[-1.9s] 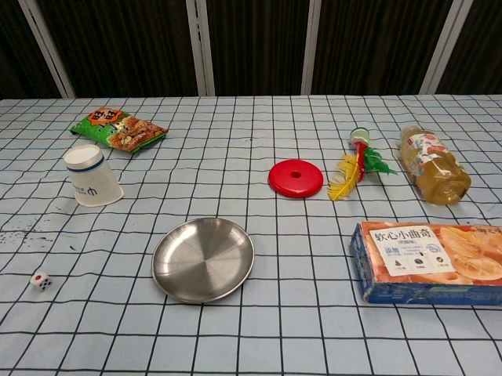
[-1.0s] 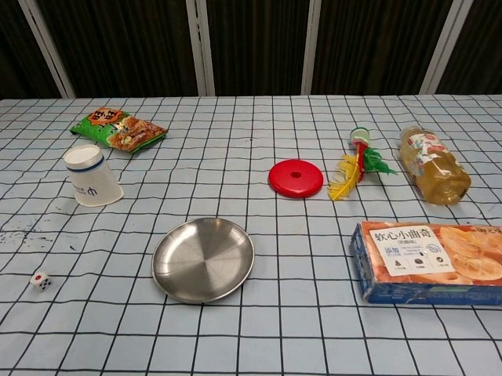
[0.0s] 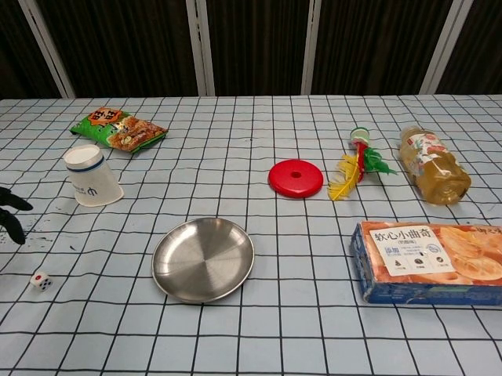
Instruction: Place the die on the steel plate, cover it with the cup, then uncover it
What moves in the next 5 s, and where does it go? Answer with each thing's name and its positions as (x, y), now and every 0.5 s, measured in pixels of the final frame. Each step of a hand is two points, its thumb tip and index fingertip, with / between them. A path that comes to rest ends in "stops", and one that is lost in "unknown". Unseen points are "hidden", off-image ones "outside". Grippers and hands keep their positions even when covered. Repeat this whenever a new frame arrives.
small white die: (41, 281) (41, 281) (41, 281) (41, 281) (41, 281) (41, 281) (41, 281) (48, 276) (91, 251) (160, 240) (208, 254)
silver robot hand with orange thumb: (0, 278)/(21, 242) (2, 284)/(29, 249) (19, 291)/(45, 256) (27, 291)/(52, 258) (35, 291)/(55, 264) (35, 293)/(49, 270) (38, 294)/(49, 274) (47, 287)/(57, 269) (89, 262)/(97, 244) (157, 251)/(167, 234) (205, 266)/(215, 249)

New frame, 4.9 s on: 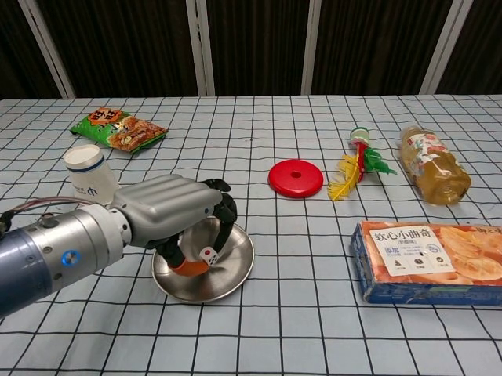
white paper cup: (93, 177) (93, 177) (93, 177) (93, 177) (93, 177) (93, 177) (93, 177) (93, 177) (92, 178) (90, 175) (110, 159)
silver robot hand with orange thumb: (206, 267)/(217, 250) (202, 261)/(211, 245) (187, 241)/(219, 183) (147, 205)/(182, 121) (90, 168)/(112, 91) (81, 171)/(106, 114) (85, 179)/(108, 138) (87, 176)/(104, 148) (89, 173)/(103, 151) (88, 168)/(101, 149) (106, 151)/(120, 131)

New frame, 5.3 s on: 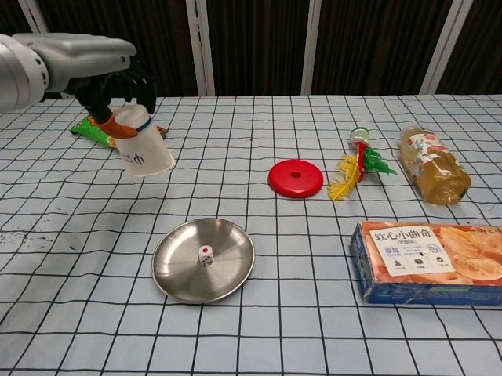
small white die: (206, 254) (206, 254) (206, 254) (206, 254) hidden (221, 252) hidden hidden hidden hidden hidden
white paper cup: (141, 143) (190, 186) (207, 218) (225, 228) (219, 226) (203, 216) (209, 221) (210, 229) stops
round steel plate: (203, 260) (203, 260) (203, 260) (205, 255) (208, 248) stops
silver robot hand with orange thumb: (136, 133)/(151, 112) (188, 175)/(207, 155) (207, 209)/(227, 188) (222, 221)/(244, 200) (213, 221)/(239, 201) (195, 211)/(222, 193) (199, 217)/(226, 198) (187, 231)/(241, 184) (177, 230)/(243, 161) (178, 228)/(226, 173) (196, 235)/(240, 184)

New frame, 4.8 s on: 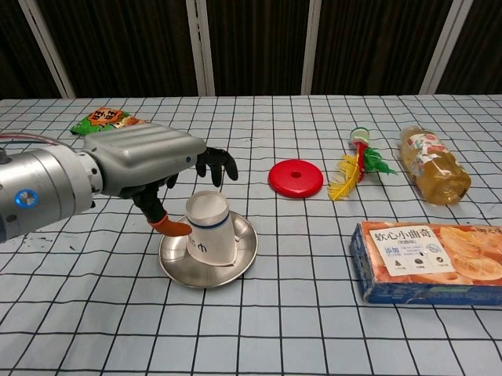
white paper cup: (210, 229) (210, 229) (203, 229) (206, 224) (213, 228) (220, 230) (211, 228) (207, 236) (212, 256) (196, 247) (202, 248)
round steel plate: (208, 248) (208, 248) (208, 248) (208, 248) (208, 248) (208, 248) (202, 246) (198, 253) (198, 272) stops
silver robot hand with orange thumb: (190, 230)/(235, 179) (206, 243)/(249, 193) (200, 239)/(237, 197) (202, 230)/(226, 202) (210, 234)/(228, 209) (219, 236)/(235, 212) (212, 233)/(229, 211) (219, 243)/(234, 222) (233, 267)/(248, 246) (215, 257)/(229, 238) (216, 259)/(230, 237)

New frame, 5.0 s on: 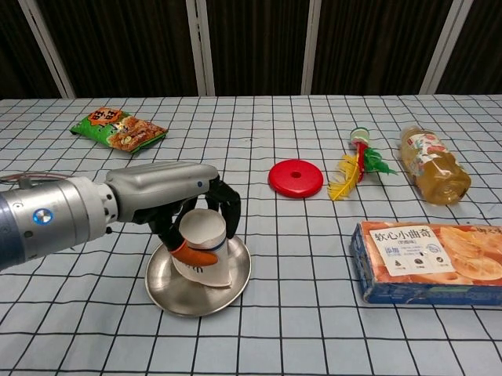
white paper cup: (202, 248) (185, 265) (187, 245) (193, 241) (191, 254) (171, 246) (183, 241) (177, 256) (170, 206) (121, 164) (105, 161)
round steel plate: (198, 272) (191, 277) (190, 267) (191, 261) (191, 262) (180, 262) (180, 257) (185, 257) stops
silver robot hand with orange thumb: (216, 259)/(230, 237) (195, 275)/(208, 251) (201, 255)/(212, 237) (209, 253)/(218, 237) (207, 266)/(216, 249) (188, 258)/(196, 243) (204, 252)/(208, 239) (200, 264)/(203, 251) (194, 209)/(196, 199) (144, 164)/(143, 157) (127, 161)/(128, 150)

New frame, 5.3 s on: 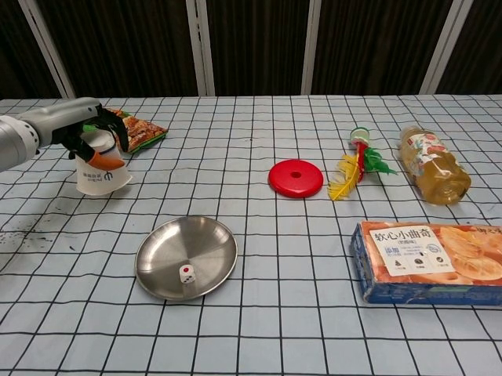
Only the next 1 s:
white paper cup: (101, 164) (88, 177) (94, 175)
silver robot hand with orange thumb: (123, 164)/(125, 150) (113, 181)/(134, 133) outside

